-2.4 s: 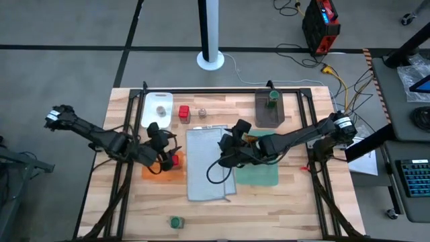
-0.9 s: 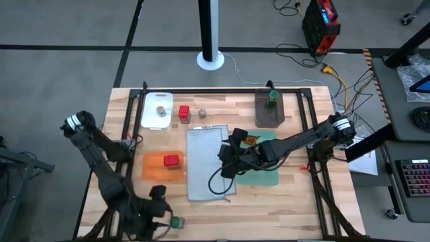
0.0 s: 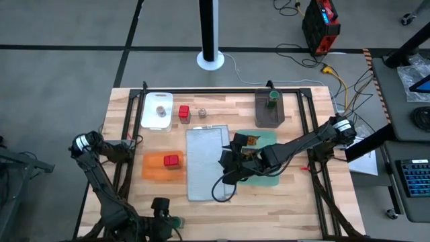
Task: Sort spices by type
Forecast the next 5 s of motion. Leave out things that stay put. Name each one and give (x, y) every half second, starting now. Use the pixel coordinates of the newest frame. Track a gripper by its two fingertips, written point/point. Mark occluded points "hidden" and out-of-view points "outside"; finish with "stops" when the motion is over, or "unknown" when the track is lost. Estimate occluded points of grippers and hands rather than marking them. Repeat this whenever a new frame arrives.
green-capped spice jar: (176, 222) (176, 222) (176, 222) (174, 225) (176, 221) (181, 213) (185, 204) (193, 186) (200, 171) (205, 170) (210, 164)
robot's left gripper: (175, 222)/(172, 236) (175, 217)/(173, 236) (176, 216)/(175, 234) (179, 214)/(178, 231) (180, 218)/(179, 232) (180, 220)/(179, 230) (188, 204)/(186, 214) (197, 177)/(195, 187) (201, 166)/(200, 177) (205, 166)/(204, 176) (205, 160)/(204, 175)
robot's right gripper: (219, 160)/(222, 147) (219, 161)/(222, 149) (219, 163)/(223, 150) (219, 162)/(223, 150) (219, 163)/(223, 150) (219, 162)/(223, 150) (218, 173)/(220, 160) (221, 181)/(223, 166) (208, 177)/(212, 159) (204, 173)/(206, 157) (208, 168)/(209, 159)

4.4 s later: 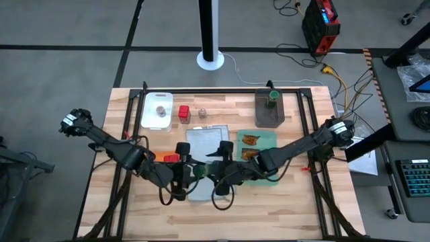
green-capped spice jar: (204, 171) (209, 165) (215, 169) (219, 179) (218, 180) (218, 180) (218, 180) (219, 180) (218, 176) (216, 171) (215, 169)
robot's left gripper: (205, 166)/(204, 176) (206, 162)/(204, 177) (202, 158)/(202, 174) (205, 172)/(203, 187) (213, 170)/(212, 185) (216, 174)/(215, 189) (219, 172)/(218, 186) (219, 174)/(219, 184) (220, 173)/(219, 184) (215, 164)/(216, 174) (215, 163)/(216, 173)
robot's right gripper: (205, 174)/(207, 157) (205, 169)/(206, 160) (215, 172)/(216, 163) (215, 185)/(214, 175) (214, 184)/(213, 174) (214, 184)/(213, 174) (214, 184)/(213, 174) (214, 183)/(213, 173) (213, 186)/(214, 166) (225, 173)/(229, 154) (217, 177)/(222, 157)

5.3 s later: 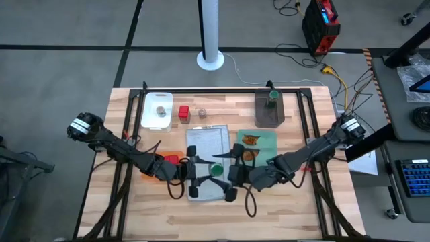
green-capped spice jar: (216, 169) (216, 170) (230, 143) (261, 108) (264, 109) (266, 110) (268, 111) (270, 112) (272, 112) stops
robot's left gripper: (215, 165)/(216, 174) (216, 165)/(216, 177) (212, 155)/(216, 169) (210, 153)/(214, 167) (207, 150)/(212, 164) (207, 149)/(212, 163) (200, 145)/(205, 159) (200, 145)/(205, 160) (199, 149)/(204, 163) stops
robot's right gripper: (209, 178)/(213, 157) (210, 173)/(211, 162) (219, 147)/(223, 137) (254, 103)/(262, 101) (273, 99)/(281, 99) (271, 101)/(279, 101) (270, 104)/(278, 104) (268, 103)/(280, 104) (268, 97)/(281, 96) (266, 105)/(266, 105) (267, 110)/(267, 110)

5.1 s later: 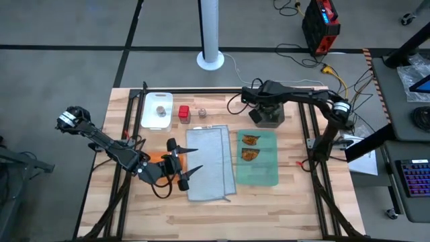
robot's left gripper: (198, 150)/(203, 165) (198, 150)/(203, 165) (198, 151)/(202, 165) (176, 156)/(179, 170) (180, 123)/(186, 134) (176, 104)/(184, 109) (178, 105)/(188, 111) stops
robot's right gripper: (269, 109)/(269, 109) (273, 103)/(273, 103) (255, 104)/(255, 104) (247, 122)/(247, 122) (245, 123)/(245, 123) (245, 124)/(245, 124) stops

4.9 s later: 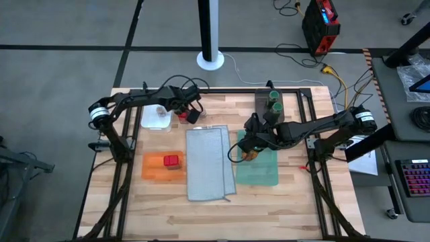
red-lidded spice container: (184, 114) (184, 114) (184, 114) (185, 114) (184, 112) hidden hidden hidden (155, 160) stops
robot's left gripper: (177, 107)/(189, 115) (178, 109)/(189, 117) (178, 110)/(189, 117) (182, 111)/(188, 115) (181, 109)/(187, 114) (167, 135)/(168, 144) (149, 155)/(150, 165) (150, 157)/(150, 167) (153, 156)/(153, 165) stops

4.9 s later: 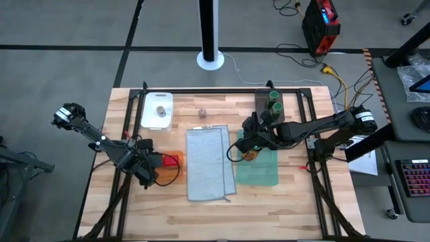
robot's left gripper: (156, 156)/(156, 165) (155, 155)/(156, 166) (155, 154)/(155, 166) (155, 154)/(156, 166) (154, 168)/(154, 169) (153, 167)/(153, 167) (166, 174)/(166, 174) (168, 166)/(168, 166) (169, 165)/(169, 165) (175, 170)/(175, 170) (177, 163)/(177, 163)

